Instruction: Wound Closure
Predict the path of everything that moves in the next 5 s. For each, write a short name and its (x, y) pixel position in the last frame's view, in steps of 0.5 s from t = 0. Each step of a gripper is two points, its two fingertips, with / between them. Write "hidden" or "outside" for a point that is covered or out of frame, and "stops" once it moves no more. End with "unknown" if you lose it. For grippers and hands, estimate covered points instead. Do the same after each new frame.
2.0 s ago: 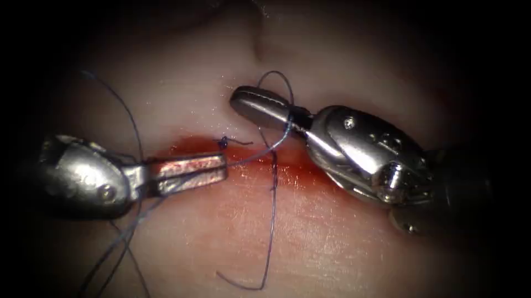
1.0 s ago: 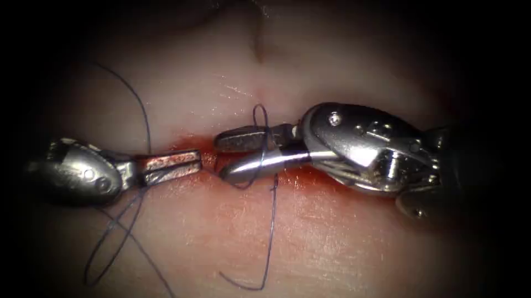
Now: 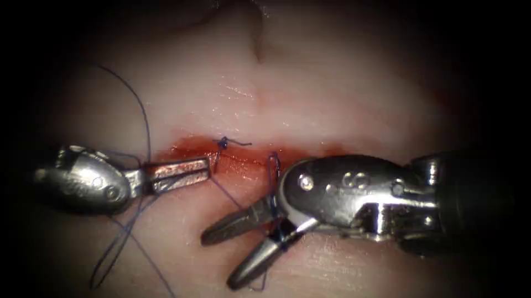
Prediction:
blue suture thread: (176, 182) (176, 186) (176, 188) (174, 210) (188, 236) (227, 234) (241, 222) (248, 213) (252, 214) stops
short blue suture tail: (256, 276) (259, 279) (265, 276) (275, 257) (277, 192) (289, 144) (296, 110) (301, 88) stops
left gripper: (208, 163)/(210, 175) (207, 168)/(209, 181) (205, 173)/(207, 184) (190, 203)/(192, 215) outside outside outside outside outside outside outside
right gripper: (202, 240)/(230, 285) (209, 263)/(243, 294) (229, 284)/(246, 297) (252, 278)/(259, 287) (267, 195)/(273, 205) (278, 144)/(282, 154) (282, 105)/(287, 115) (286, 79)/(289, 89) stops

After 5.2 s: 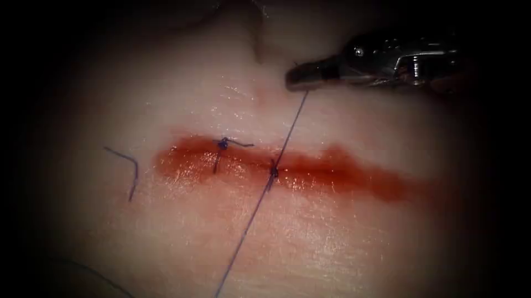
blue suture thread: (251, 214) (248, 220) (240, 222) (214, 204) (208, 179) (207, 165) (211, 175) (216, 191) (222, 207) stops
short blue suture tail: (304, 89) (320, 94) (333, 97) stops
left gripper: outside outside outside (290, 108)/(291, 128) (294, 61)/(295, 78) (279, 46)/(280, 60) (283, 74)/(284, 87) (293, 110)/(294, 123) (303, 147)/(304, 158) (313, 150)/(314, 162) (309, 151)/(309, 163)
right gripper: (287, 78)/(290, 87) (350, 93)/(349, 125) (380, 109)/(373, 157) (274, 130)/(261, 166) (208, 137)/(198, 168) (183, 136)/(176, 167) (222, 119)/(212, 147) (276, 97)/(262, 123) (330, 76)/(311, 99) (332, 102)/(319, 110) (320, 122)/(317, 125)

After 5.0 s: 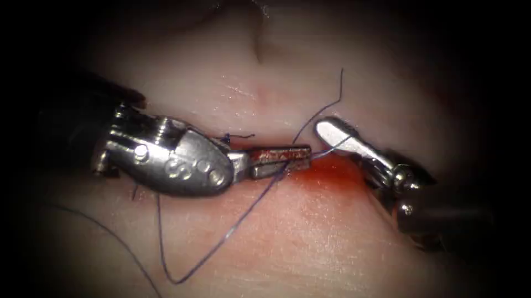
blue suture thread: (222, 207) (217, 207) (207, 199) (191, 167) (199, 124) (226, 112) (226, 114) (224, 114) (224, 113) (222, 114) (222, 117)
short blue suture tail: (332, 99) (315, 93) (303, 81) (317, 108) (295, 151) (282, 197) (257, 212) (235, 219) (231, 221) (228, 226) (254, 217)
left gripper: (309, 151)/(309, 163) (306, 155)/(306, 167) (297, 162)/(297, 174) (251, 103)/(251, 115) (275, 0)/(275, 10) outside outside outside outside outside outside
right gripper: (320, 122)/(317, 125) (298, 102)/(295, 106) (287, 88)/(284, 92) (295, 129)/(289, 137) (280, 177)/(274, 185) (266, 211)/(261, 220) (243, 225)/(241, 235) (233, 232)/(232, 242) (233, 233)/(232, 243) (230, 237)/(229, 248) (266, 183)/(252, 215)

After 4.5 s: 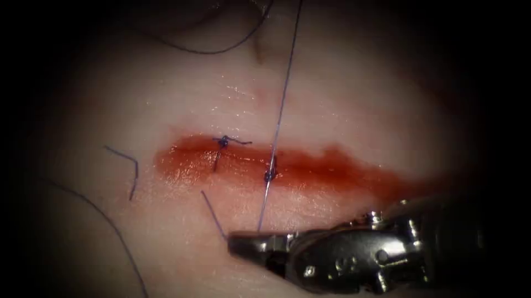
blue suture thread: (222, 114) (222, 117) (221, 120) (226, 127) (227, 129) (228, 130) (204, 126) (162, 117) (137, 112) hidden hidden
short blue suture tail: (228, 226) (254, 217) (280, 209) (308, 248) (310, 251) (312, 252) (316, 249) (321, 243) (324, 240) stops
right gripper: (230, 237)/(229, 248) (266, 183)/(252, 215) (302, 130)/(274, 182) (294, 76)/(260, 128) (278, 81)/(246, 131) (252, 94)/(223, 142) (258, 106)/(231, 156) (285, 118)/(259, 173) (312, 127)/(287, 186) (339, 132)/(317, 190) (367, 137)/(347, 194)

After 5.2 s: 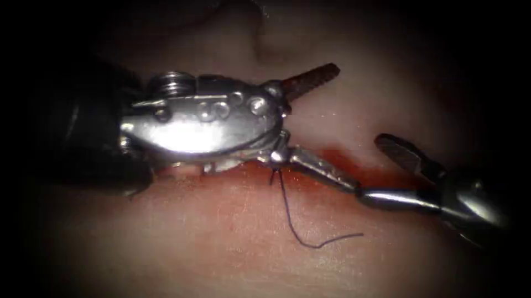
short blue suture tail: (324, 240) (324, 240) (324, 240) (317, 215) (265, 180) (262, 171) (260, 165) (260, 163) (259, 160) (200, 118) (139, 80)
left gripper: (337, 69)/(359, 190) (336, 166)/(341, 267) (356, 202)/(358, 260) (349, 208)/(349, 219) (295, 165)/(295, 175) (289, 154)/(289, 166) (287, 148)/(287, 160) (290, 148)/(290, 161) (289, 147)/(289, 160) (233, 108)/(234, 121) (172, 70)/(174, 92)
right gripper: (377, 139)/(359, 196) (411, 152)/(394, 209) (407, 160)/(389, 216) (383, 176)/(364, 233) (305, 170)/(282, 232) (270, 156)/(244, 210) (244, 150)/(221, 192) (235, 155)/(221, 179) (225, 159)/(215, 171) (277, 161)/(259, 199) (338, 162)/(312, 226)

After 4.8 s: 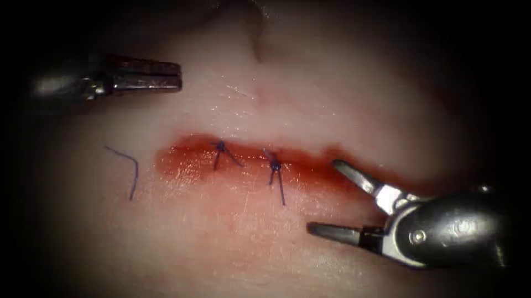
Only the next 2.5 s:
short blue suture tail: (143, 79) (134, 82) (126, 86) (115, 77) (108, 67) (108, 67)
left gripper: (180, 70)/(181, 84) (159, 70)/(165, 106) (139, 70)/(148, 128) (92, 56)/(105, 118) (73, 57)/(86, 123) (110, 87)/(120, 171)
right gripper: (334, 164)/(308, 228) (344, 160)/(318, 224) (353, 156)/(328, 219) (360, 154)/(335, 217) (374, 154)/(349, 218) (396, 155)/(370, 219)

